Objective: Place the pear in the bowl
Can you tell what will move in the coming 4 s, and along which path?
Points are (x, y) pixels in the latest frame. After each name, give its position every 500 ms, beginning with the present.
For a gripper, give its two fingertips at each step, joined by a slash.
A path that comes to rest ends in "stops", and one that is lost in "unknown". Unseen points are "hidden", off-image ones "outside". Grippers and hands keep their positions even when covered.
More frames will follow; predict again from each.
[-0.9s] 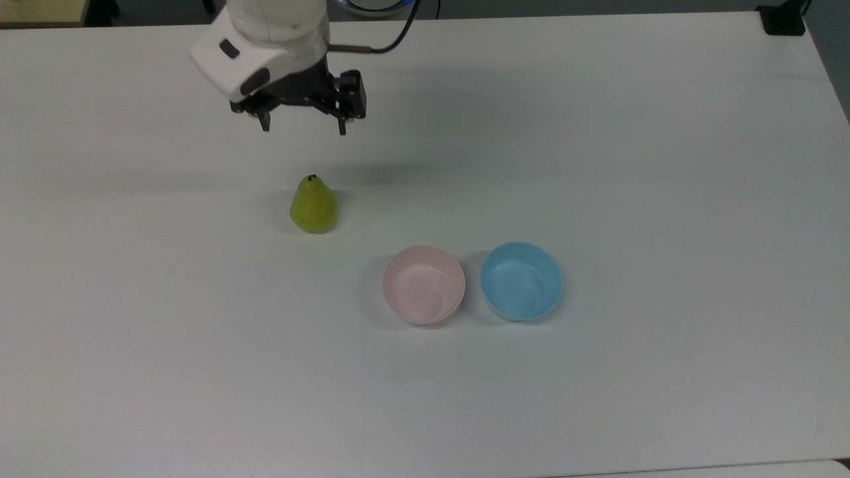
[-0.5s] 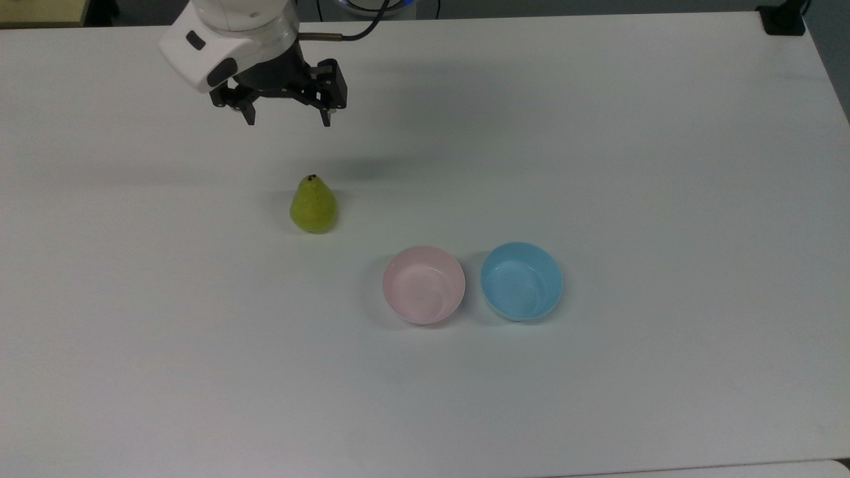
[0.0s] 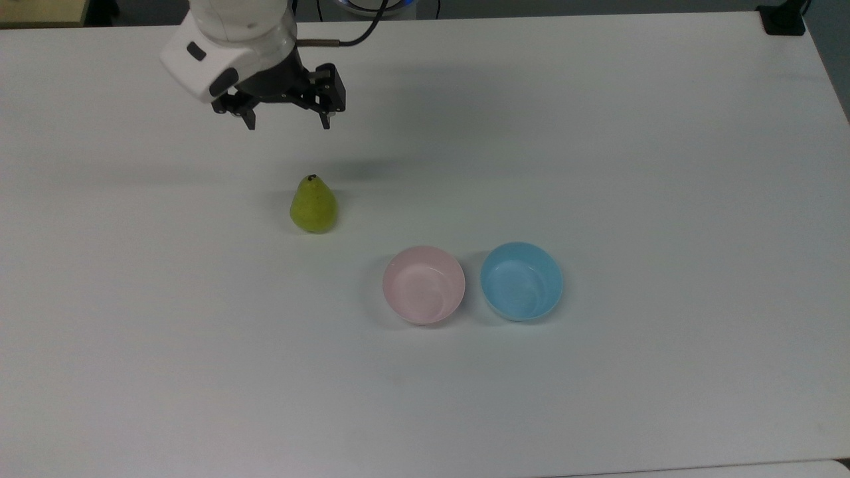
green pear: (313, 206) (313, 206) (313, 206) (310, 203) (327, 205) (390, 243) (408, 266) (420, 290) (422, 287)
gripper: (257, 125)/(325, 124) (273, 177)/(334, 176) (289, 203)/(345, 201) (294, 206)/(335, 204) (296, 198)/(342, 199) (379, 242)/(424, 248) (389, 262)/(432, 269) (396, 261)/(455, 271) (356, 214)/(420, 219)

